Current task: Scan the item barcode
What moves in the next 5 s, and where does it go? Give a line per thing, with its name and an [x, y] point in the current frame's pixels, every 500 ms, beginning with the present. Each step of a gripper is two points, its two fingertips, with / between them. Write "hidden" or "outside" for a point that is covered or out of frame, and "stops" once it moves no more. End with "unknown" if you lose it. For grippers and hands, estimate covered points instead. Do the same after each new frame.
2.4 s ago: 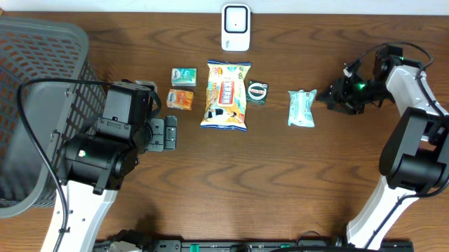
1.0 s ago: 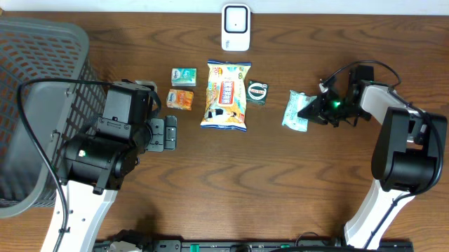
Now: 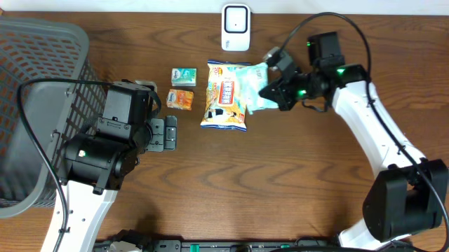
light teal wipes packet: [256, 88] [251, 78] [246, 69] [242, 67] [245, 81] [249, 88] [254, 90] [282, 85] hidden hidden hidden
robot's right gripper: [260, 92]/[260, 92] [258, 90]/[258, 90] [251, 67]/[251, 67] [250, 74]/[250, 74] [251, 93]/[251, 93] [253, 92]/[253, 92] [257, 93]/[257, 93] [306, 83]/[306, 83] [331, 90]/[331, 90] [327, 100]/[335, 95] [290, 108]/[305, 94]

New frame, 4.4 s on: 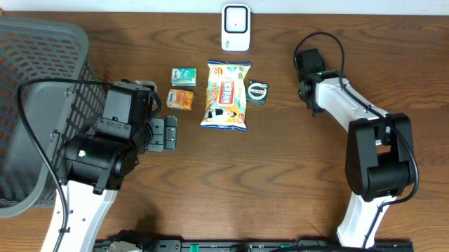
light teal wipes packet: hidden hidden [314, 103] [314, 103] [314, 103] [314, 103] [313, 103] [313, 104] [306, 106] [305, 93] [285, 58]
robot's right gripper: [333, 96]/[337, 94] [296, 107]/[312, 93] [289, 102]/[308, 90] [325, 93]/[345, 93] [320, 95]/[338, 94] [310, 102]/[327, 101] [307, 103]/[326, 101] [313, 100]/[331, 101] [309, 103]/[311, 103] [309, 100]/[309, 100] [292, 45]/[292, 45]

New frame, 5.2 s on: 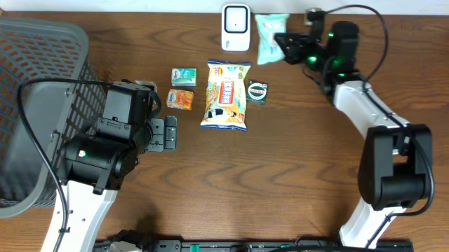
light teal wipes packet: [272, 39] [248, 2] [235, 24] [268, 19] [345, 27] hidden hidden hidden hidden hidden hidden
robot's right gripper: [275, 34]/[275, 34] outside [239, 20]/[239, 20] [250, 20]/[250, 20] [370, 11]/[370, 11] outside outside [364, 49]/[383, 60] [280, 49]/[299, 54] [249, 74]/[274, 76] [250, 94]/[274, 94]

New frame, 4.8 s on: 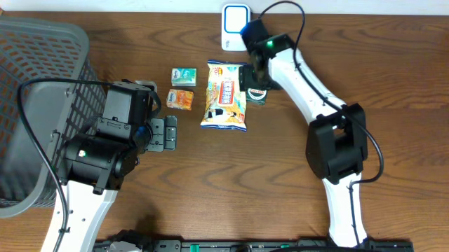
small dark green box with white ring: [257, 92] [257, 92] [262, 93] [263, 94] [263, 94] [263, 94] [255, 90] [260, 79] [271, 86] [290, 89] [288, 98]
robot's right gripper: [246, 86]/[272, 86] [254, 95]/[279, 95] [267, 96]/[291, 96] [254, 91]/[277, 93] [250, 99]/[274, 99] [254, 99]/[270, 99] [248, 94]/[262, 94] [258, 85]/[264, 86] [265, 92]/[274, 92] [285, 96]/[302, 95] [279, 102]/[299, 101]

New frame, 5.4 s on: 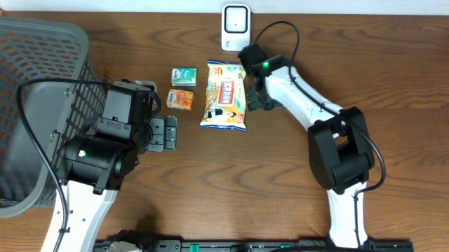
small dark green box with white ring: [278, 97] [286, 97] [293, 97] [300, 97] [304, 97] [304, 97] [304, 90] [307, 73] [308, 69] [308, 69] hidden
robot's right gripper: [256, 102]/[279, 99] [270, 96]/[270, 96] [287, 104]/[287, 104] [325, 115]/[325, 115] [312, 133]/[312, 133] [298, 116]/[298, 116] [306, 102]/[306, 102] [313, 79]/[321, 81] [300, 54]/[329, 64] [294, 67]/[323, 72] [299, 76]/[317, 77]

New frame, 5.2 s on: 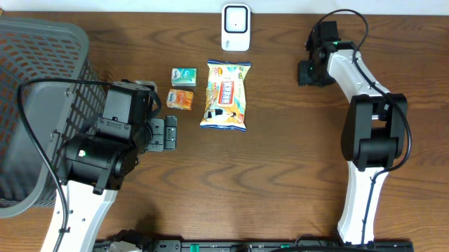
small dark green box with white ring: hidden [311, 99] [312, 99] [312, 99] [312, 99] [311, 99] [311, 98] [311, 98] [309, 98] [299, 97] [274, 87]
robot's right gripper: [301, 81]/[317, 82] [305, 104]/[328, 99] [302, 104]/[330, 95] [300, 106]/[325, 96] [301, 105]/[321, 97] [302, 106]/[321, 101] [305, 105]/[322, 101] [304, 106]/[321, 102] [305, 105]/[320, 102] [291, 107]/[305, 106] [268, 91]/[274, 92]

